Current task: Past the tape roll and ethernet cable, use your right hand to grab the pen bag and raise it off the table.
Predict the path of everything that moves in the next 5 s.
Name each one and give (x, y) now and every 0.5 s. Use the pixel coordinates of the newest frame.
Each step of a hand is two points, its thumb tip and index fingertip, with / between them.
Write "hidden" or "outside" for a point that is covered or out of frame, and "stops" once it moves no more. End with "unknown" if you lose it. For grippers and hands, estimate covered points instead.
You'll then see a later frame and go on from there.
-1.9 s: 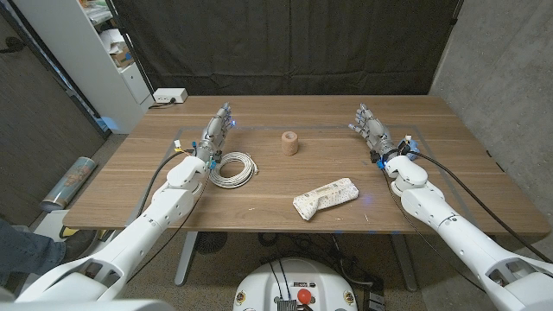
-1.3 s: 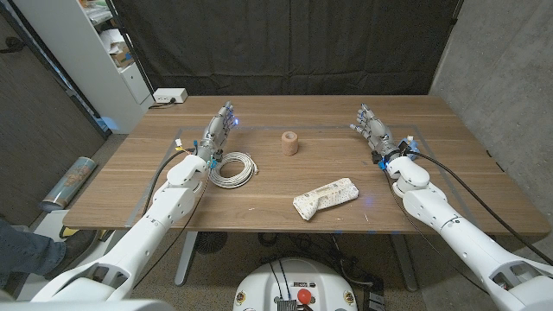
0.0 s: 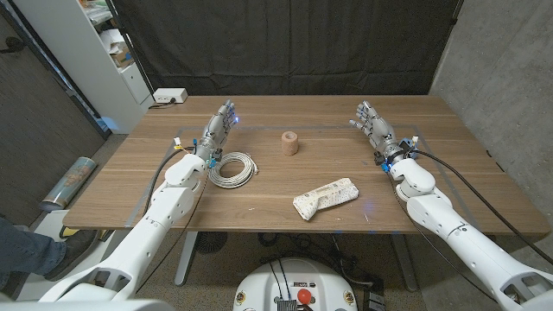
right robot hand: (350, 122)/(365, 102) (350, 123)/(365, 103) (351, 124)/(366, 105) (351, 124)/(367, 105) (347, 123)/(359, 105) (344, 121)/(353, 103) (343, 120)/(351, 102) (341, 119)/(349, 101) (340, 119)/(347, 100) (338, 120)/(346, 101) (338, 123)/(344, 105)

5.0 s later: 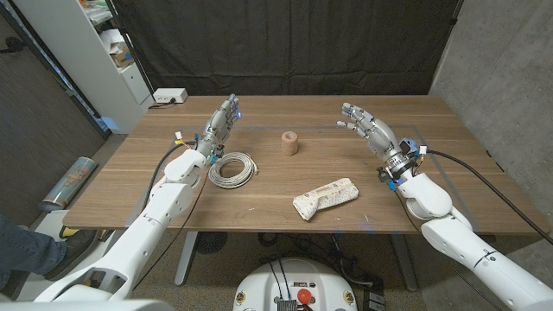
left robot hand: (234, 102)/(232, 94) (238, 102)/(236, 94) (241, 103)/(239, 95) (245, 105)/(244, 98) (245, 105)/(244, 97) (245, 105)/(245, 97) (246, 105)/(245, 97) stops
right robot hand: (338, 123)/(344, 105) (341, 126)/(347, 106) (343, 129)/(349, 110) (346, 131)/(349, 115) (346, 136)/(348, 121) (346, 141)/(346, 126) (345, 147)/(343, 129) (343, 152)/(340, 132) (342, 158)/(338, 137) (341, 163)/(338, 139) (341, 168)/(337, 141)

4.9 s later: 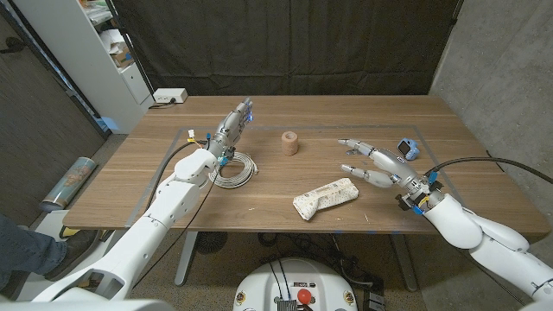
right robot hand: (341, 167)/(338, 141) (341, 173)/(336, 143) (340, 180)/(334, 146) (340, 184)/(332, 150) (340, 188)/(329, 154) (341, 191)/(327, 160) (342, 195)/(325, 165) (342, 198)/(323, 169) (342, 201)/(321, 173) (342, 202)/(319, 175) (341, 204)/(317, 178)

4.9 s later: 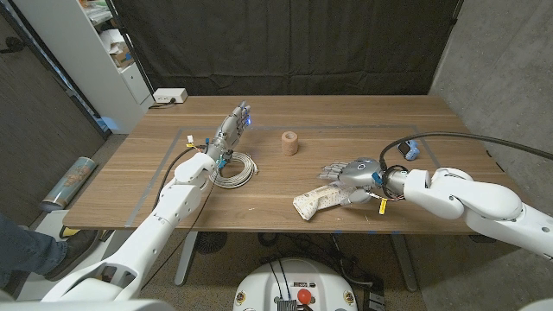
white patterned pen bag: (326, 198) (326, 198) (326, 198) (326, 199) (327, 199) (327, 198) (325, 196) (325, 194) (324, 192) (324, 186) (325, 181)
right robot hand: (341, 204)/(317, 177) (341, 205)/(319, 180) (340, 207)/(320, 183) (340, 208)/(322, 186) (338, 207)/(324, 187) (335, 205)/(327, 187) (333, 202)/(326, 185) (332, 200)/(326, 184) (330, 196)/(325, 181) (330, 190)/(325, 176) (331, 185)/(327, 172)

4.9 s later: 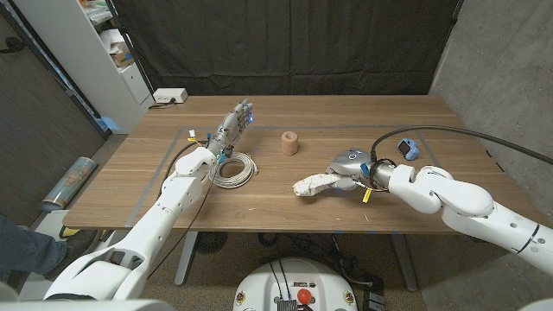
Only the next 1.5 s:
white patterned pen bag: (325, 182) (324, 177) (324, 171) (323, 165)
right robot hand: (331, 186)/(327, 173) (332, 180)/(327, 168) (332, 175)/(327, 162) (333, 169)/(327, 157)

